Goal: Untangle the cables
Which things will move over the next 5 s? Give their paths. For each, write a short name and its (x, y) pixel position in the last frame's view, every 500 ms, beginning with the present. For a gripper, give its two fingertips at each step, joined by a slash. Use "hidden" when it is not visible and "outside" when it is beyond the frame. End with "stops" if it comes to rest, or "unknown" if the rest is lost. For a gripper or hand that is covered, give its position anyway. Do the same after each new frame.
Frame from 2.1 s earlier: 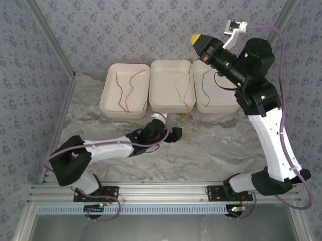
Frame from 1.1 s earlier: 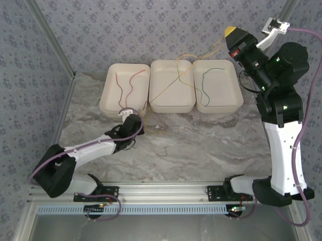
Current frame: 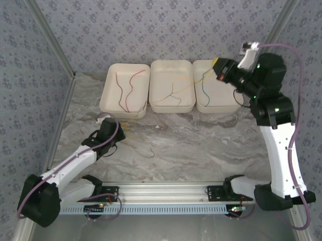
yellow cable: (173, 94) (169, 131) (157, 133) (152, 133) (156, 117) (169, 98) (190, 81) (200, 79) (219, 88) (213, 91) (213, 89)
yellow cable: (127, 129) (128, 132) (129, 133) (129, 133) (130, 132) (129, 131) (127, 128) (117, 126) (124, 136) (129, 137) (132, 137)
yellow cable: (137, 147) (137, 146) (137, 145) (137, 145) (137, 145) (135, 145) (130, 144) (123, 141) (137, 147) (144, 146) (144, 147)
green cable: hidden hidden hidden hidden hidden hidden (117, 134) (109, 133) (126, 134) (128, 134) hidden
robot's left gripper: (118, 131)/(119, 131) (117, 129)/(117, 128) (117, 128)/(117, 128) (117, 128)/(118, 128) (117, 128)/(117, 127) (118, 131)/(118, 131) (107, 132)/(107, 132) (97, 132)/(98, 131) (95, 137)/(101, 132) (136, 124)/(148, 123) (153, 127)/(166, 133)
robot's right gripper: (214, 61)/(215, 61) (203, 109)/(206, 111) (187, 118)/(198, 119) (165, 138)/(174, 134) (167, 133)/(168, 132) (216, 36)/(216, 37) (248, 14)/(248, 14) (271, 15)/(271, 15) (280, 11)/(280, 11) (257, 14)/(257, 14) (261, 11)/(261, 11)

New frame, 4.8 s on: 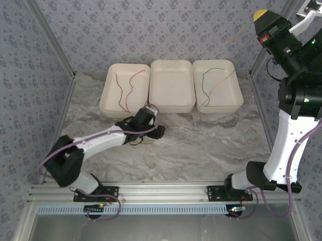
yellow cable: (213, 90) (214, 88) (184, 88) (167, 90) (166, 94) (161, 107) (150, 107) (142, 105) (141, 101) stops
yellow cable: (144, 147) (144, 147) (150, 144) (154, 142) stops
robot's left gripper: (148, 125)/(162, 129) (158, 126)/(160, 128) (130, 73)/(130, 73) (113, 59)/(113, 59) (110, 61)/(111, 61) (134, 78)/(134, 78) (140, 84)/(140, 84) (140, 82)/(140, 82) (139, 80)/(139, 80) (135, 70)/(136, 70) (135, 65)/(135, 65)
robot's right gripper: (258, 13)/(258, 13) (261, 12)/(261, 12) (237, 44)/(237, 44) (214, 66)/(215, 66) (221, 59)/(221, 59) (205, 106)/(210, 111) (179, 117)/(185, 116) (136, 138)/(145, 135) (135, 118)/(145, 117) (139, 111)/(140, 111) (139, 116)/(145, 114)

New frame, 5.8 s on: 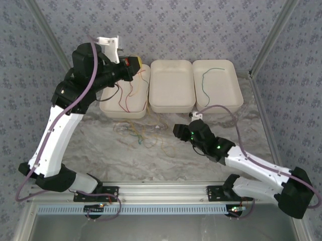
yellow cable: (145, 101) (145, 101) (145, 101) (144, 99) (146, 95) (155, 90) (165, 85) (171, 88) (170, 90) stops
robot's left gripper: (139, 60)/(140, 60) (139, 60)/(139, 60) (138, 60)/(138, 59) (118, 55)/(119, 55) (105, 67)/(106, 66) (135, 78)/(135, 78) (161, 71)/(161, 71) (171, 87)/(171, 87) (160, 94)/(171, 91) (133, 105)/(145, 99) (132, 135)/(145, 129)
robot's right gripper: (175, 126)/(183, 127) (164, 143)/(174, 140) (170, 144)/(174, 142) (185, 139)/(185, 139) (212, 93)/(212, 94) (206, 48)/(206, 48) (192, 22)/(192, 22) (176, 52)/(177, 52) (172, 65)/(179, 68) (176, 77)/(186, 79) (175, 142)/(187, 141)

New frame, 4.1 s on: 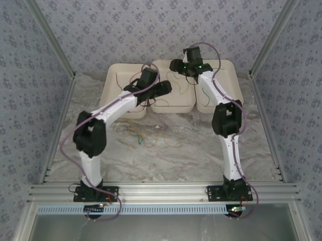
yellow cable: (132, 134) (132, 134) (132, 134) (132, 134) (132, 132) (131, 131) (132, 133) (138, 132) (151, 129) (154, 129) (143, 129)
yellow cable: (158, 138) (158, 138) (158, 138) (157, 136) (158, 129) (164, 114) (171, 104) (178, 104) (184, 102) (186, 102) (192, 97)
green cable: (137, 136) (137, 136) (137, 136) (136, 138) (134, 137) (129, 136) (131, 137) (142, 135) (158, 135) (158, 135) (155, 136)
robot's left gripper: (156, 91)/(168, 87) (130, 116)/(142, 109) (131, 135)/(144, 129) (127, 136)/(135, 131) (130, 132)/(130, 132) (122, 131)/(122, 131) (120, 131)/(120, 131) (117, 132)/(121, 127) (134, 130)/(145, 122) (140, 129)/(150, 123) (137, 131)/(137, 131)
robot's right gripper: (172, 66)/(180, 68) (174, 92)/(184, 94) (175, 142)/(186, 141) (180, 140)/(180, 140) (186, 118)/(187, 118) (217, 72)/(217, 73) (220, 52)/(220, 52) (218, 47)/(218, 47) (215, 47)/(215, 47) (218, 53)/(218, 53) (231, 41)/(231, 41)

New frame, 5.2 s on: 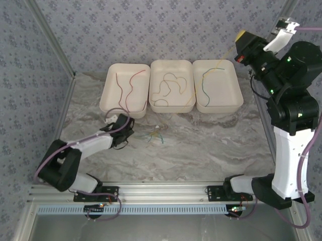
yellow cable: (139, 130) (132, 128) (129, 123) (126, 108) (124, 106) (128, 113) (130, 119) (137, 119) (155, 123) (166, 138) (168, 141)
yellow cable: (194, 95) (210, 90) (212, 95) (186, 135) (183, 143) stops
green cable: (154, 137) (190, 130) (213, 128) (213, 128) (213, 128) (213, 128) (213, 128) (213, 128) hidden (213, 128) hidden
robot's left gripper: (125, 131)/(125, 131) (109, 133)/(109, 133) (119, 114)/(119, 114) (115, 88)/(116, 88) (116, 89)/(116, 89) (118, 96)/(119, 96) (121, 99)/(121, 99) (120, 100)/(121, 100) (118, 123)/(127, 116) (129, 138)/(137, 134) (151, 122)/(159, 122)
robot's right gripper: (241, 33)/(242, 33) (254, 22)/(254, 22) (214, 39)/(214, 39) (172, 104)/(172, 104) (160, 115)/(169, 118) (149, 103)/(153, 113) (141, 103)/(142, 110) (145, 104)/(145, 104) (165, 97)/(165, 97) (179, 117)/(179, 118) (187, 122)/(187, 122)

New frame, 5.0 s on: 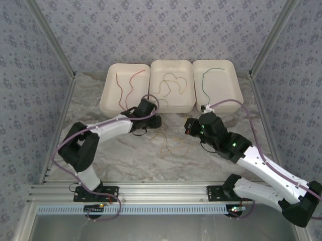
yellow cable: (169, 141) (169, 141) (168, 136) (167, 128) (175, 118) (184, 106) (179, 90) (182, 70) (178, 81) (176, 91) (173, 91)
robot's left gripper: (151, 122)/(159, 122) (156, 128)/(163, 129) (158, 129)/(158, 129) (123, 107)/(123, 107) (99, 117)/(99, 117) (92, 124)/(92, 124) (103, 125)/(103, 125) (151, 89)/(151, 89) (160, 94)/(161, 94) (156, 92)/(165, 88) (146, 100)/(155, 95)
robot's right gripper: (187, 121)/(187, 122) (188, 121)/(188, 121) (188, 122)/(189, 122) (211, 110)/(211, 110) (245, 89)/(245, 89) (266, 76)/(267, 77) (252, 40)/(252, 40) (210, 7)/(211, 7) (183, 44)/(183, 44) (176, 58)/(182, 63) (189, 56)/(197, 60)

